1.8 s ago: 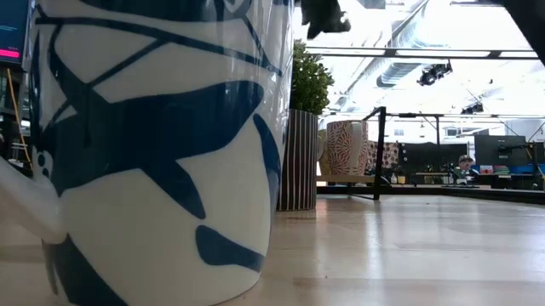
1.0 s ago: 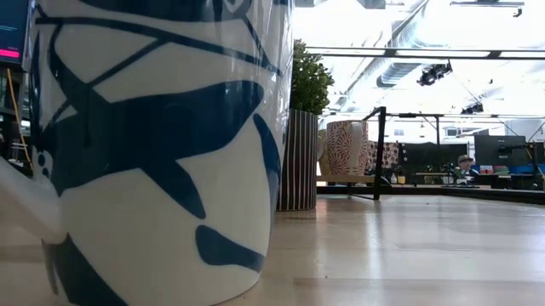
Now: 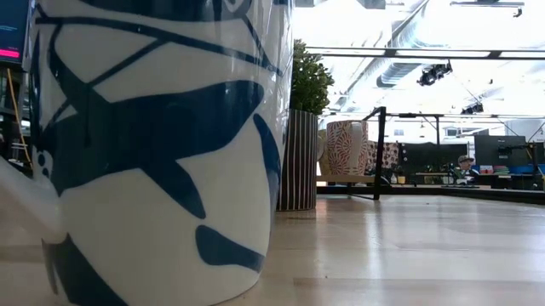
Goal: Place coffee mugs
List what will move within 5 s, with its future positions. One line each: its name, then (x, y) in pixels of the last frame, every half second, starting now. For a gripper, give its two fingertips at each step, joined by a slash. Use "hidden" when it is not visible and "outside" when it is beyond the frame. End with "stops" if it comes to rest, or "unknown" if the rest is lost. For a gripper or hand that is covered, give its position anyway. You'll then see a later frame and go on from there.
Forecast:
white mug with blue whale pattern: (157, 140) (174, 138) (181, 136) (181, 136) (173, 135) (160, 136) (154, 101) (104, 31) (144, 38) (185, 73) (203, 93)
robot's left gripper: outside (198, 6)/outside (195, 23)/outside (200, 20)/outside (192, 39)/(198, 7) (188, 48)/(194, 17) (200, 45)/(200, 42) outside (156, 8)/(156, 8) (187, 51)/(187, 51) (207, 74)/(207, 74)
robot's right gripper: outside outside outside outside outside outside outside outside outside (326, 19)/(334, 20) (343, 67)/(350, 66)

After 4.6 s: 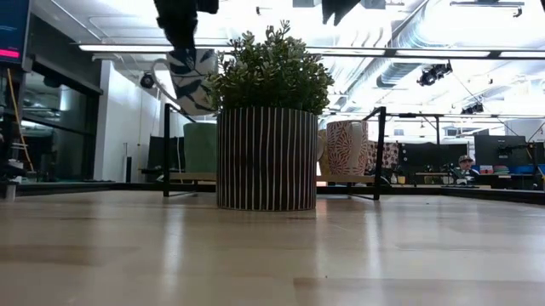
white mug with blue whale pattern: (192, 81) (206, 96) (219, 112) (232, 128) (236, 135) (239, 143) (240, 147) stops
robot's left gripper: (195, 55)/(195, 55) (210, 79)/(210, 79) (226, 80)/(226, 80) (234, 100)/(234, 100) (236, 102)/(236, 102) (238, 113)/(238, 113) (239, 116)/(239, 116) (240, 116)/(240, 116) (241, 117)/(241, 117) (242, 117)/(242, 117) (246, 118)/(247, 118)
robot's right gripper: (327, 24)/(334, 25) (345, 72)/(352, 70) stops

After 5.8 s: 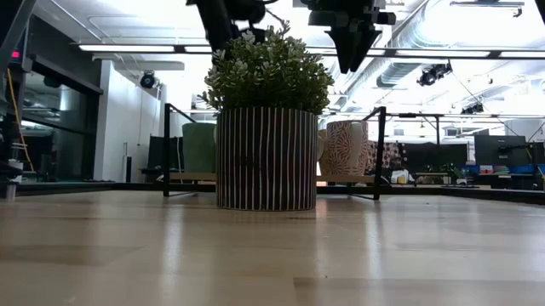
robot's left gripper: (242, 92)/(243, 92) (187, 60)/(187, 58) (76, 12)/(76, 8) (62, 11)/(61, 7) (70, 19)/(69, 15) (71, 20)/(69, 16) (72, 21)/(70, 17) (74, 24)/(73, 20) stops
robot's right gripper: (347, 72)/(353, 71) (327, 70)/(331, 69) (285, 65)/(288, 66) (252, 82)/(255, 86) (248, 90)/(250, 94) (255, 105)/(255, 105) (258, 107)/(258, 108) (258, 112)/(258, 113) (258, 120)/(258, 121) (256, 120)/(256, 120) (257, 116)/(257, 116)

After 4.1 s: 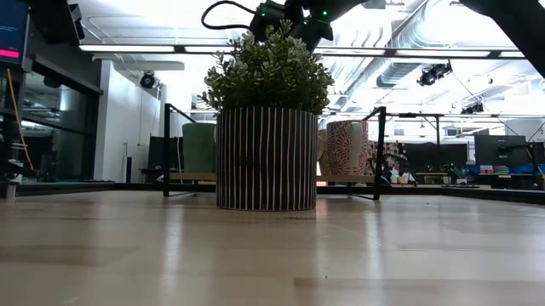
robot's right gripper: (258, 121)/(259, 121) (256, 120)/(256, 120) (258, 109)/(258, 110) (274, 72)/(275, 73) (299, 55)/(299, 56) (311, 19)/(311, 21) (349, 35)/(348, 36) (388, 63)/(387, 64) (414, 63)/(413, 64) (432, 56)/(430, 58) (429, 57)/(427, 58)

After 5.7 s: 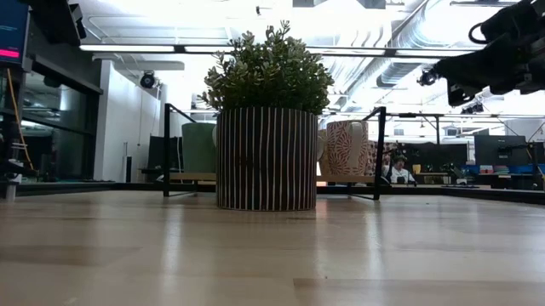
robot's left gripper: (76, 26)/(74, 22) (75, 25)/(74, 22) (75, 25)/(74, 22) (76, 26)/(75, 22) outside outside (114, 27)/(110, 24) stops

